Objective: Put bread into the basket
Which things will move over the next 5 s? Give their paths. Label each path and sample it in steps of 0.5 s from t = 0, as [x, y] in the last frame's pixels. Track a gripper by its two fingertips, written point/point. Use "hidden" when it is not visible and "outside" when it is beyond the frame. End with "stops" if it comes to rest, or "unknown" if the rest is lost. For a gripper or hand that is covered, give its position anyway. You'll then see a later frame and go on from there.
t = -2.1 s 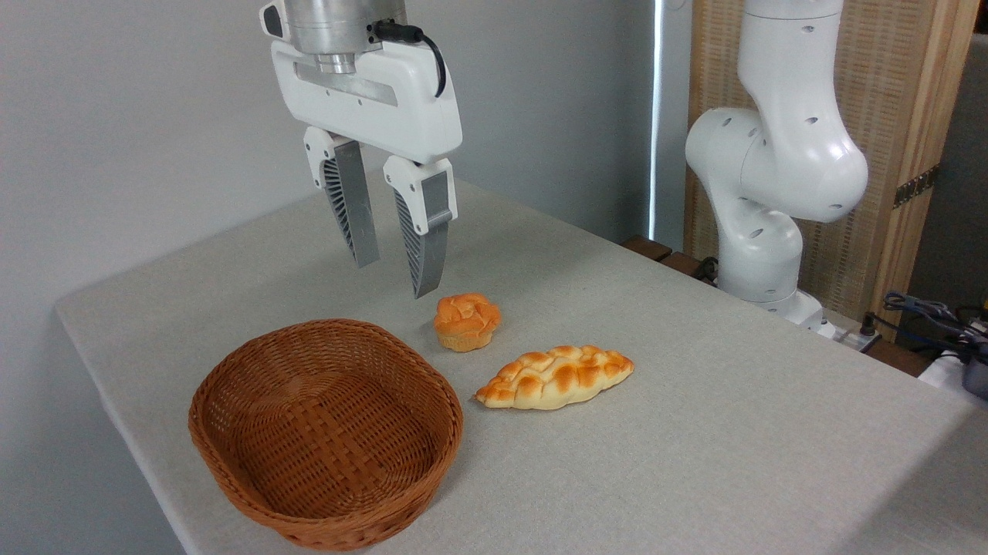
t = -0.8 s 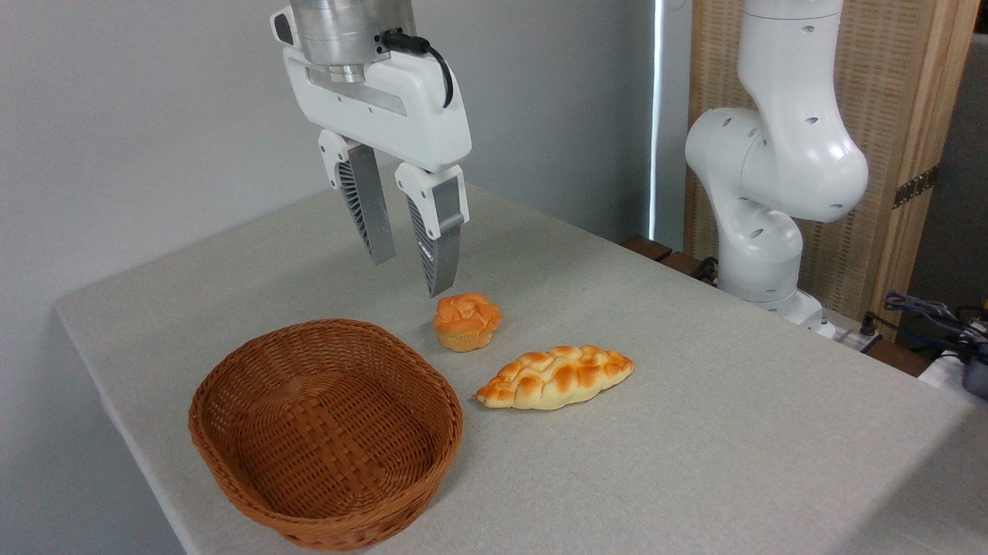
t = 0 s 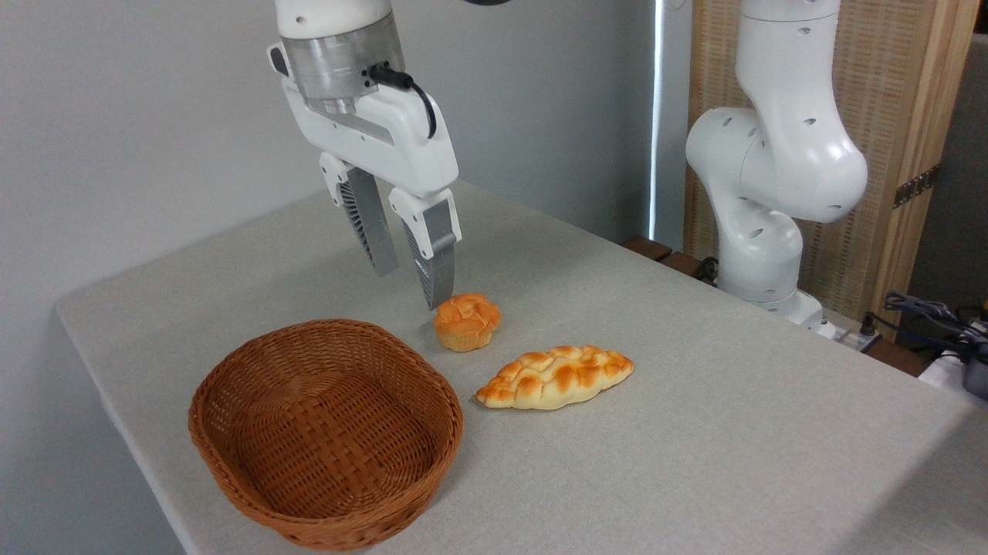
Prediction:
long braided bread: [554, 378] [554, 378] [554, 378] [554, 378] [554, 378] [554, 375] [553, 376] [551, 375] [538, 355] [488, 343] [384, 340]
white gripper with grey fingers: [387, 271]/[442, 304] [434, 273]/[469, 311] [497, 306]/[529, 345] [529, 331]/[559, 370] [550, 349]/[582, 389] [553, 365]/[582, 401] [556, 375]/[577, 405] [553, 373]/[574, 402] [535, 352]/[557, 381] [484, 337]/[507, 366] [383, 331]/[409, 360]

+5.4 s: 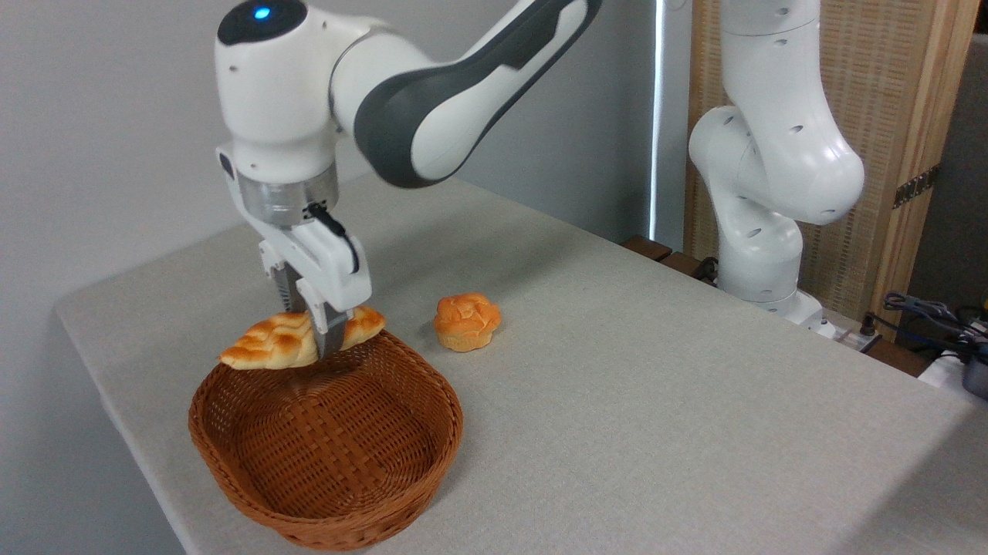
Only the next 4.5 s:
long braided bread: [301, 338] [288, 353] [284, 362] [289, 365] [292, 376] [295, 386] [298, 397] [301, 407] stops
white gripper with grey fingers: [303, 327]/[330, 355] [287, 343]/[316, 371] [282, 353]/[312, 381] [289, 358]/[320, 387] [287, 358]/[324, 395] [312, 325]/[352, 360] [338, 293]/[381, 326] [363, 261]/[409, 291] [380, 255]/[436, 285] [392, 253]/[450, 282]

